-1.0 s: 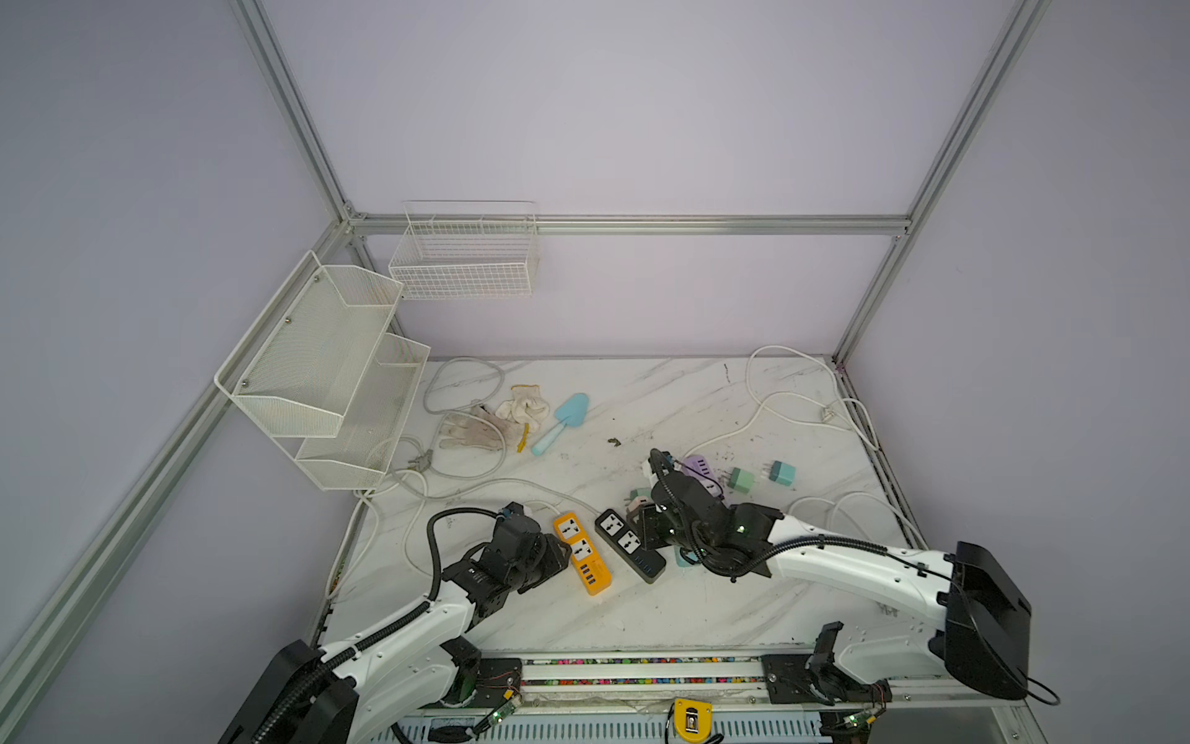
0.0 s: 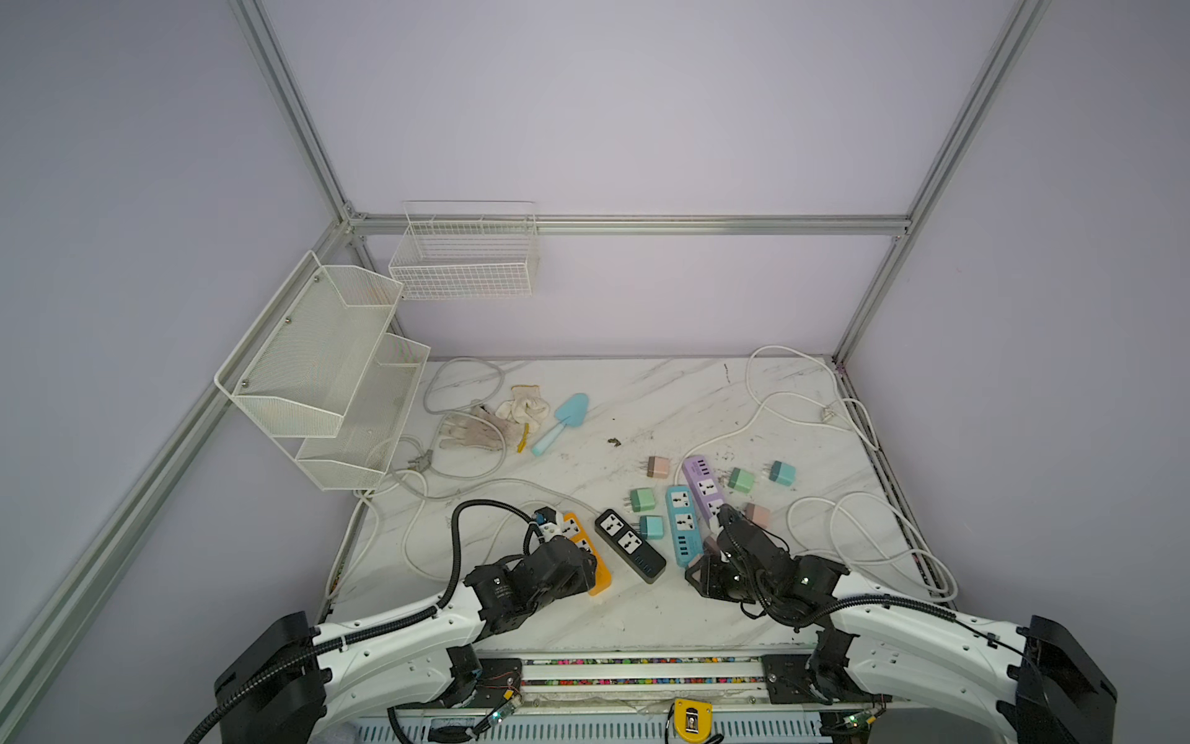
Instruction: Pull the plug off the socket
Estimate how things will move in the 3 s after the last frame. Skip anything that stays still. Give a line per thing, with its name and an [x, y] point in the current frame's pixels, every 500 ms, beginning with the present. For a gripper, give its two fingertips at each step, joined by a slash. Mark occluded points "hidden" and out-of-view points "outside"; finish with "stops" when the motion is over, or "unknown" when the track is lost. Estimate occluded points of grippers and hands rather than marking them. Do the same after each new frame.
robot's left gripper: [574, 566]/[596, 560] [574, 566]/[597, 560] [574, 565]/[596, 558] [569, 557]/[593, 551] [510, 500]/[546, 487] [431, 472]/[478, 453] [451, 463]/[497, 458]
robot's right gripper: [687, 576]/[699, 578] [690, 581]/[701, 584] [688, 579]/[705, 584] [686, 572]/[717, 584] [705, 463]/[750, 480] [787, 432]/[830, 452] [764, 429]/[806, 438]

